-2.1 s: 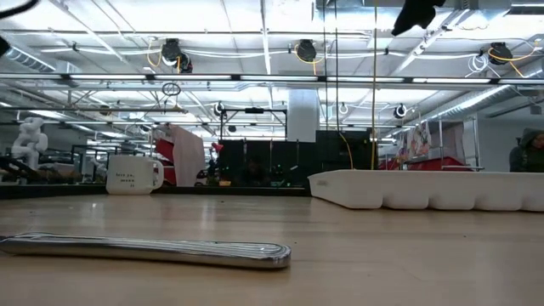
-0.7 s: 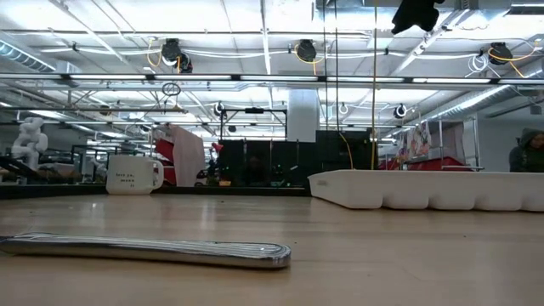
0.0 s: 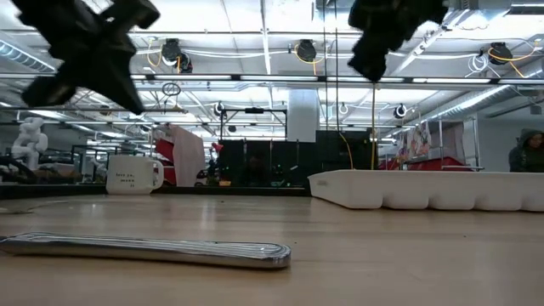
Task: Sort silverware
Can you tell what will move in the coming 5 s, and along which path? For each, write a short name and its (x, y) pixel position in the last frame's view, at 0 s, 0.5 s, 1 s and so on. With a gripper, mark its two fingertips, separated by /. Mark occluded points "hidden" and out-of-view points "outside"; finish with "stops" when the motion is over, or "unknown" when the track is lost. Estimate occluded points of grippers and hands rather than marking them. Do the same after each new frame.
silver fork: (41, 206) (78, 207) (78, 207) (80, 206) (82, 206) (101, 193) (172, 150) (263, 119) (321, 138) (346, 158) hidden
robot's left gripper: (138, 115)/(138, 114) (65, 142)/(69, 137) (22, 198)/(24, 189) (44, 191)/(45, 186) (58, 214)/(51, 215) (63, 217)/(63, 217) (164, 158)/(164, 158) (265, 102)/(265, 102) (325, 120)/(325, 120) (350, 163)/(350, 163) (358, 163)/(358, 163)
robot's right gripper: (353, 49)/(349, 59) (369, 118)/(359, 132) (365, 114)/(355, 130) (364, 114)/(355, 130) (361, 113)/(353, 129) (359, 118)/(351, 133) (353, 80)/(347, 96) (385, 62)/(380, 77) (392, 43)/(390, 57) stops

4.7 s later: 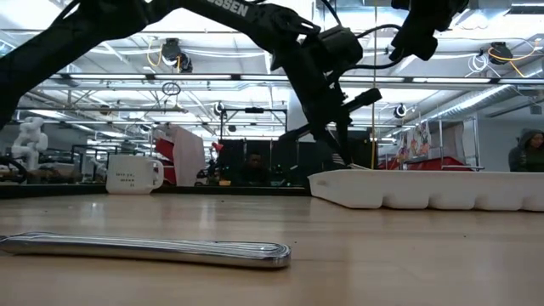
silver table knife: (140, 249) (140, 249) (140, 249) (140, 249) (140, 249) (140, 249) (137, 248) (133, 246) (128, 244) (144, 235) (251, 230)
robot's left gripper: (352, 162)/(352, 162) (361, 162)/(361, 162) (375, 168)/(373, 169) (294, 56)/(294, 55) (155, 42)/(153, 38) (64, 7)/(60, 2) outside outside outside outside outside
robot's right gripper: (392, 47)/(390, 59) (393, 47)/(390, 59) (393, 47)/(390, 59) (393, 49)/(392, 61) (383, 41)/(380, 54) (339, 39)/(328, 59) (238, 35)/(231, 74) (89, 108)/(113, 136) (89, 249)/(122, 241) (220, 299)/(221, 297) (302, 284)/(302, 284)

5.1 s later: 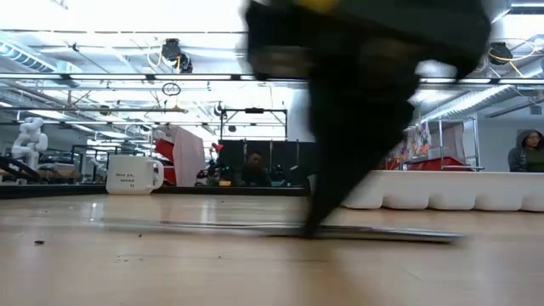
silver table knife: (276, 229) (355, 219) (350, 220) (350, 221) (354, 218) (365, 168) (360, 130) (377, 143) (404, 167) (411, 176) hidden
robot's right gripper: (341, 278)/(341, 278) (408, 155)/(407, 155) (395, 166)/(381, 167) (407, 233)/(384, 227) (395, 234)/(394, 234) (386, 164)/(386, 164) (362, 120)/(362, 120) (378, 134)/(378, 134) (394, 170)/(394, 170) (407, 176)/(408, 177) (405, 176)/(415, 179)

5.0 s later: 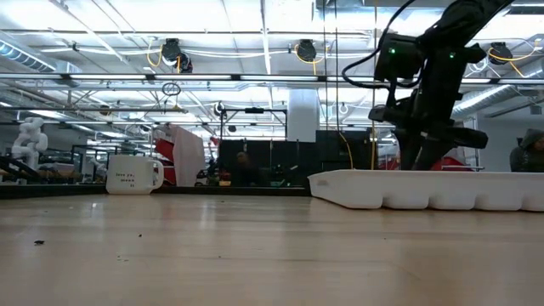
robot's left gripper: outside outside outside outside outside (105, 47)/(104, 46) (110, 61)/(109, 60) (44, 12)/(40, 10) outside stops
robot's right gripper: (405, 176)/(415, 179) (394, 68)/(397, 78) outside outside outside outside outside/(529, 14) (527, 41)/(500, 48) (513, 49)/(488, 56) stops

